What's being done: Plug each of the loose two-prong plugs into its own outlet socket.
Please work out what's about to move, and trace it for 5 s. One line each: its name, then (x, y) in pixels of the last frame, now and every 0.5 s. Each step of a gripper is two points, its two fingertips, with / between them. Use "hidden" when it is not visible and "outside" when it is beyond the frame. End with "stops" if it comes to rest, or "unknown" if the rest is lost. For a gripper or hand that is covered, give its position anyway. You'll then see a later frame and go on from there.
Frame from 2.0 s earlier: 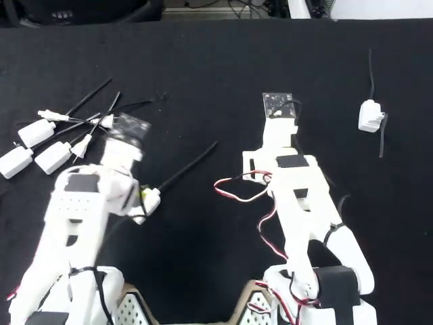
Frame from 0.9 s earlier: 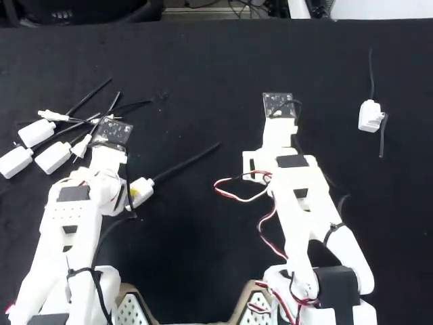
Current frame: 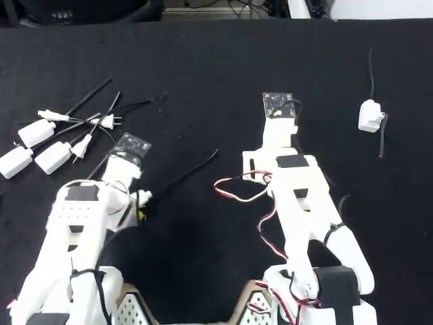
white outlet socket with black cord: (135, 204) (139, 212) (144, 217) (160, 234) (164, 236) (163, 234) (163, 233) (162, 232) (186, 211) (197, 191) (196, 193)
left gripper: (144, 217)/(132, 211) (137, 196)/(128, 192) (131, 211)/(122, 207) (150, 229)/(142, 224) (150, 218)/(141, 214) (144, 200)/(134, 197) (137, 182)/(127, 181) (142, 244)/(135, 244) (180, 220)/(173, 217) (189, 194)/(181, 193) (149, 164)/(138, 164)
right gripper: (268, 169)/(279, 169) (268, 169)/(279, 169) (268, 169)/(279, 169) (268, 169)/(279, 169) (268, 169)/(279, 169) (268, 169)/(279, 169) (268, 169)/(279, 169) (268, 169)/(279, 169) (281, 167)/(292, 168) stops

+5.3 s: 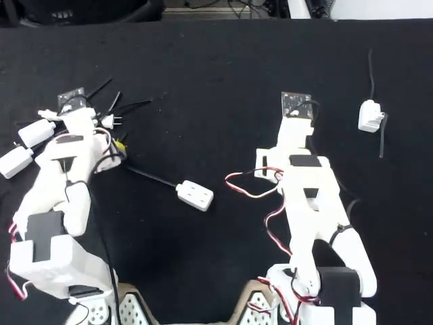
white outlet socket with black cord: (195, 195) (194, 198) (194, 201) stops
white two-prong plug with black cord: hidden hidden hidden (70, 217) (70, 217) (65, 213) (44, 205) (30, 207) (41, 213) (41, 213) (26, 201)
left gripper: (125, 146)/(112, 146) (110, 163)/(94, 159) (96, 180)/(75, 172) (84, 198)/(61, 186) (83, 215)/(62, 202) (72, 217)/(57, 207) (47, 206)/(36, 199) (40, 212)/(25, 202) (58, 222)/(36, 208) (53, 218)/(37, 207) (36, 207)/(24, 195)

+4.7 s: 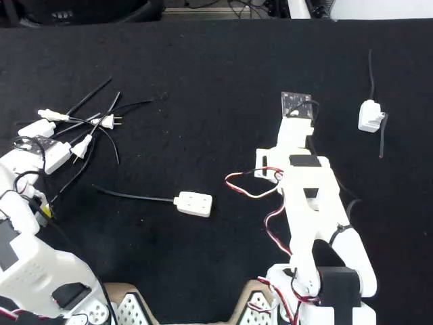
white two-prong plug with black cord: (41, 213) (16, 193) hidden hidden hidden hidden hidden (168, 186) hidden hidden (185, 190)
left gripper: (51, 217)/(37, 207) (26, 200)/(15, 188) (92, 192)/(82, 183) (149, 187)/(139, 182) (167, 196)/(157, 190) (178, 209)/(168, 202) (185, 213)/(176, 205) (166, 193)/(145, 187) (129, 176)/(107, 176) (80, 160)/(62, 171) (80, 159)/(62, 171)
right gripper: (281, 167)/(292, 168) (281, 167)/(292, 168) (277, 168)/(288, 168) (274, 168)/(284, 169) (272, 169)/(283, 169) (258, 173)/(269, 171) (266, 171)/(277, 171) (263, 171)/(275, 170) (233, 177)/(248, 172) (186, 186)/(204, 175) (183, 188)/(195, 186)

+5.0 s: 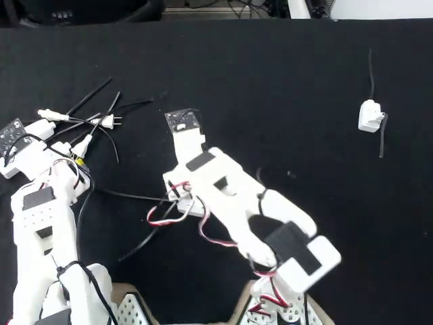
white two-prong plug with black cord: (185, 190) (194, 187) hidden hidden hidden hidden hidden (246, 202) (247, 203) (249, 201) (252, 197)
right gripper: (183, 188)/(195, 186) (188, 184)/(200, 183) (218, 179)/(228, 175) (248, 174)/(257, 167) (254, 172)/(262, 165) (252, 178)/(260, 170) (250, 189)/(256, 181) (247, 203)/(251, 192) (247, 209)/(250, 198) (248, 207)/(252, 197) (250, 203)/(255, 193)

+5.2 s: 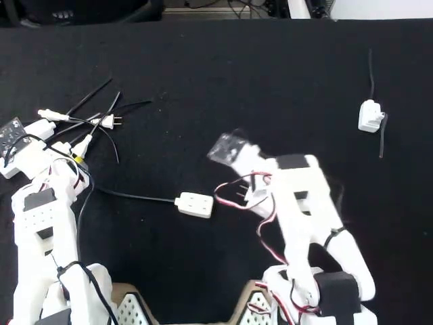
white two-prong plug with black cord: (253, 195) (252, 199) (250, 195) (243, 193) (237, 203) (236, 214) (238, 216) (238, 215) (236, 211) (233, 206) hidden
left gripper: (78, 157)/(62, 169) (78, 157)/(62, 169) (78, 157)/(62, 169) (78, 157)/(62, 169) (78, 157)/(62, 169) (78, 157)/(62, 169) (78, 157)/(62, 169) (78, 157)/(62, 169) (78, 157)/(62, 169) (91, 157)/(72, 167) (121, 158)/(98, 164)
right gripper: (251, 201)/(256, 191) (249, 204)/(255, 194) (248, 201)/(253, 191) (242, 199)/(247, 189) (235, 208)/(241, 198) (233, 219)/(239, 208) (235, 221)/(240, 211) (234, 220)/(240, 210) (233, 216)/(238, 206) (219, 201)/(225, 191) (189, 181)/(197, 174)

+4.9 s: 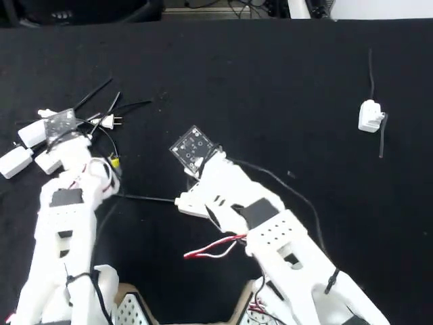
white two-prong plug with black cord: hidden hidden hidden hidden hidden (170, 198) (170, 198) (170, 198) (173, 185) (181, 178) (189, 174)
left gripper: (117, 158)/(94, 163) (139, 161)/(112, 165) (146, 168)/(119, 165) (154, 178)/(127, 167) (160, 183)/(134, 168) (160, 169)/(133, 164) (160, 166)/(133, 163) (160, 166)/(133, 163) (161, 168)/(134, 165) (148, 167)/(121, 166) (135, 166)/(109, 168)
right gripper: (193, 179)/(202, 172) (173, 188)/(181, 180) (169, 191)/(177, 183) (168, 195)/(175, 186) (167, 198)/(174, 189) (167, 202)/(174, 193) (167, 203)/(175, 194) (167, 203)/(175, 194) (169, 191)/(178, 182) (178, 184)/(186, 175) (188, 182)/(197, 173)

